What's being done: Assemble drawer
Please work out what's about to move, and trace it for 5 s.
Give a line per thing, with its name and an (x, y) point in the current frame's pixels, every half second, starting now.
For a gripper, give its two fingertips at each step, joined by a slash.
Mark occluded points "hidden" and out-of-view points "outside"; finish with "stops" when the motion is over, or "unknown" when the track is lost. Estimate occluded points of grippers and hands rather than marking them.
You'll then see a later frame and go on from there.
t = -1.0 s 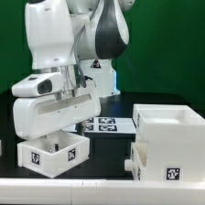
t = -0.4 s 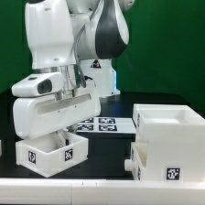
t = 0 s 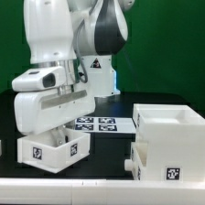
small white drawer with knob: (54, 148) (68, 143) (78, 142) (86, 143) (100, 140) (109, 141) (113, 143) (117, 145) (117, 144) (118, 144) (127, 144)
gripper: (64, 145)/(65, 144) (74, 137)/(75, 136) (80, 136)/(80, 135) (81, 137)/(81, 137) (83, 137)/(83, 136) (94, 137)/(94, 136) (99, 138)/(99, 138) (104, 140)/(104, 139) (105, 140)/(105, 139) (105, 140)/(105, 139) (114, 139)/(114, 138)

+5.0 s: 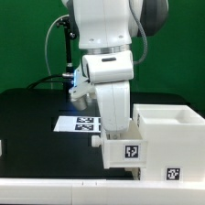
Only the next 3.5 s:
small white drawer with knob: (127, 144) (131, 144) (131, 144) (131, 144) (136, 144) (159, 144) stops
gripper: (114, 139)/(114, 138) (118, 139)/(118, 138) (114, 123)/(112, 115) (85, 125)/(85, 111) (89, 140)/(89, 124) (120, 140)/(118, 125) (115, 140)/(114, 125) (105, 139)/(105, 125)

